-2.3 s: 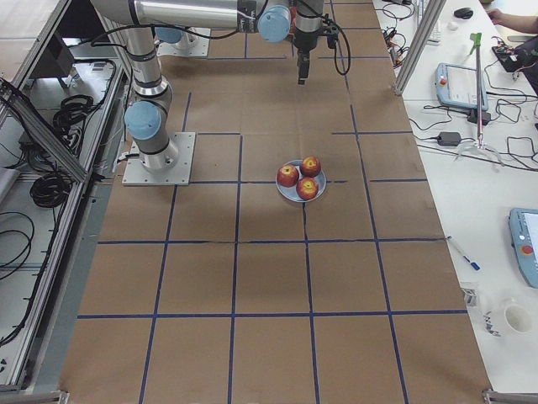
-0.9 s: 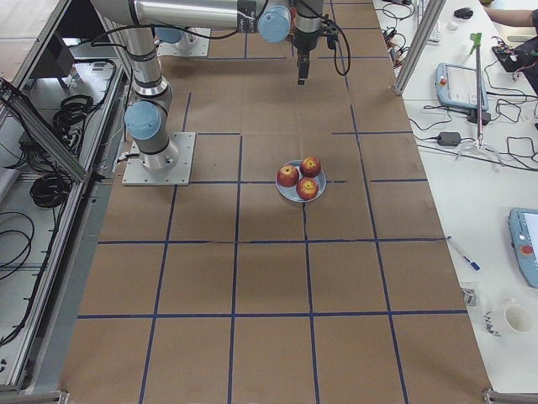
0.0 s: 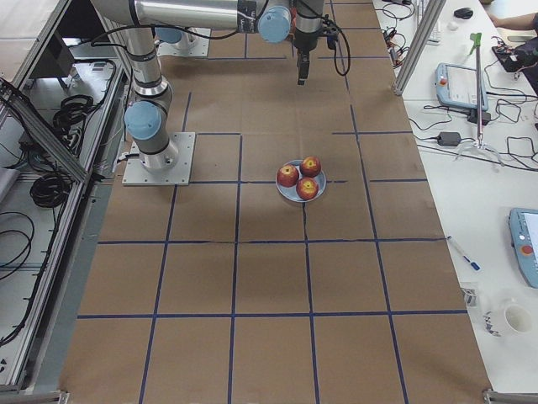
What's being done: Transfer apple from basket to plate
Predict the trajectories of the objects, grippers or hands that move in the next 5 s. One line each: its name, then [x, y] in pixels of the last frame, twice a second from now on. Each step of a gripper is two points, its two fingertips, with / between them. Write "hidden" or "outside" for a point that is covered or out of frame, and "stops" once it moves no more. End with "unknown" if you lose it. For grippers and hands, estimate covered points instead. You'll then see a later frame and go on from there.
robot's left gripper: outside/[268, 0] outside/[273, 2] outside/[286, 6] [302, 5]/[297, 15] [303, 14]/[298, 24] [303, 19]/[299, 29] [303, 22]/[300, 29] [307, 14]/[305, 21] [307, 25]/[306, 32] [303, 58]/[302, 67] [300, 80]/[299, 88]

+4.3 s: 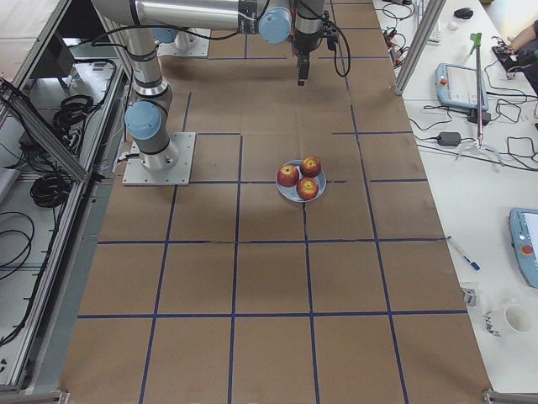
robot's left gripper: [304, 47]/[303, 55] [300, 74]/[299, 83] [301, 84]/[300, 92] [302, 84]/[301, 94] [302, 73]/[301, 86] [296, 32]/[295, 45] outside/[281, 8] outside stops
robot's right gripper: [299, 67]/[300, 84] [299, 67]/[300, 84] [299, 67]/[300, 84] [299, 67]/[300, 84] [299, 67]/[300, 84] [299, 67]/[300, 84] [302, 61]/[303, 78] [307, 56]/[308, 70] [308, 64]/[308, 78] [304, 78]/[304, 92] [299, 82]/[299, 95]

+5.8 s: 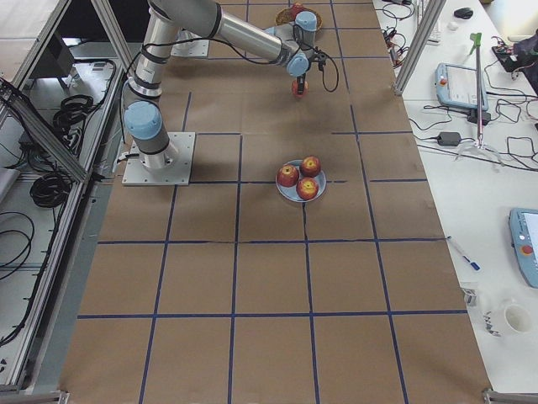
red-yellow apple: [299, 88] [309, 82] [315, 98] [313, 127] [308, 155] [305, 165] stops
robot's right gripper: [300, 84]/[300, 93] [309, 75]/[309, 83] [316, 93]/[316, 102] [316, 135]/[319, 146] [308, 159]/[311, 170] [303, 161]/[306, 173] [303, 161]/[306, 173] [306, 150]/[312, 171] [309, 116]/[314, 136] [297, 75]/[298, 93] [289, 64]/[289, 81]

